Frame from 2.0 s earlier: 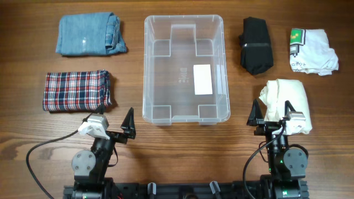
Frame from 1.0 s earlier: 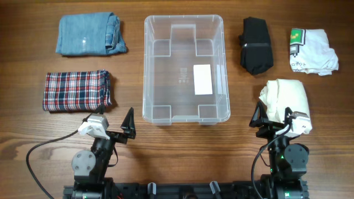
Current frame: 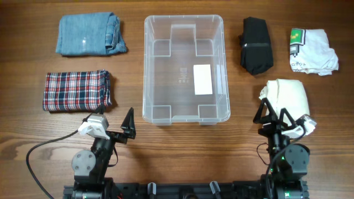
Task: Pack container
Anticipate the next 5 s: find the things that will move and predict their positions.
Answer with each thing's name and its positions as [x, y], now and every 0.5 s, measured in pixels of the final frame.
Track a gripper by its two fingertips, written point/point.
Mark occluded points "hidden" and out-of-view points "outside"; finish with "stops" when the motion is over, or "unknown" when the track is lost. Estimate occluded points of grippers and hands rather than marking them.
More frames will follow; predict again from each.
cream folded cloth: [287, 107] [287, 107] [287, 107] [287, 107] [287, 107] [287, 107] [278, 106] [270, 104] [262, 101] [261, 93] [254, 69]
robot's right gripper: [262, 99]/[279, 107] [276, 89]/[304, 95] [316, 75]/outside [313, 85]/[340, 101] [298, 92]/[321, 105] [293, 97]/[314, 110] [285, 98]/[304, 112] [272, 97]/[287, 108] [267, 96]/[273, 103] [266, 92]/[268, 96] [290, 60]/[293, 64]

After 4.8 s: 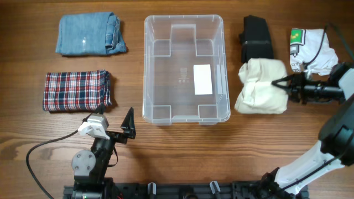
cream folded cloth: [262, 87] [241, 43] [209, 31] [181, 41] [174, 53] [178, 61] [178, 61] [178, 61] [174, 61] [169, 61] [169, 61]
robot's right gripper: [273, 82]/[274, 86] [281, 26]/[286, 30] [201, 27]/[207, 30] [184, 42]/[190, 45] [177, 47]/[185, 52] [173, 45]/[193, 55] [202, 55]/[206, 56] [198, 62]/[200, 62] [195, 67]/[198, 67] [187, 66]/[193, 67] [205, 29]/[229, 32]

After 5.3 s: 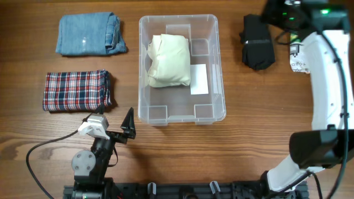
black rolled garment: [258, 43] [258, 43] [258, 43] [257, 44] [257, 50] [257, 55] [257, 55] [257, 55] [254, 54] [248, 53] [240, 49]
robot's right gripper: [268, 13]/[296, 22] [261, 28]/[283, 31] [257, 39]/[267, 40] [256, 50]/[261, 50] [254, 64]/[258, 65] [262, 47]/[285, 52] [264, 53]/[284, 60] [254, 54]/[271, 62] [251, 54]/[265, 62] [250, 54]/[256, 58] [249, 43]/[251, 46]

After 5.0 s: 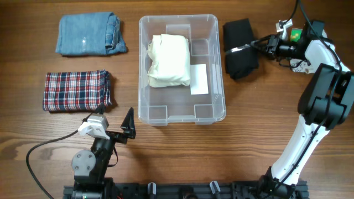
black rolled garment: [240, 49] [240, 51] [235, 50] [233, 48] [241, 39] [234, 26] [196, 44] [197, 52] [199, 53] [199, 53] [198, 56]
robot's right gripper: [249, 44]/[251, 47] [246, 45]/[250, 51] [230, 52]/[238, 56] [233, 52]/[235, 54] [257, 35]/[258, 37] [233, 27]/[236, 28] [200, 45]/[203, 46] [195, 51]/[208, 53] [196, 45]/[216, 46] [193, 47]/[201, 46] [195, 64]/[202, 63]

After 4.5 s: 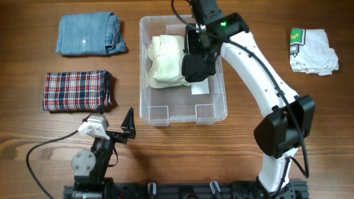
robot's right gripper: [193, 48]/[200, 47] [195, 65]/[202, 64] [193, 49]/[201, 49] [188, 50]/[196, 49] [190, 50]/[199, 49] [181, 71]/[189, 70] [184, 74]/[192, 73] [185, 41]/[196, 40] [185, 48]/[195, 47] [202, 22]/[219, 22] [314, 13]/[318, 14]

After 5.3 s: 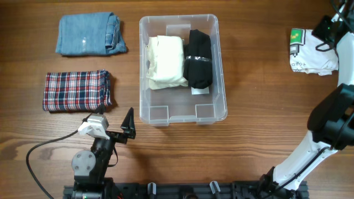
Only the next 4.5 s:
white printed shirt: [312, 52] [312, 52] [312, 52] [312, 52] [298, 65] [284, 70] stops
robot's right gripper: [325, 30]/[325, 30] [324, 41]/[324, 41] [316, 51]/[316, 51] [310, 59]/[310, 59] [292, 74]/[293, 74] [272, 68]/[276, 71] [316, 55]/[339, 69] [298, 69]/[316, 81] [290, 72]/[304, 83] [289, 66]/[301, 78]

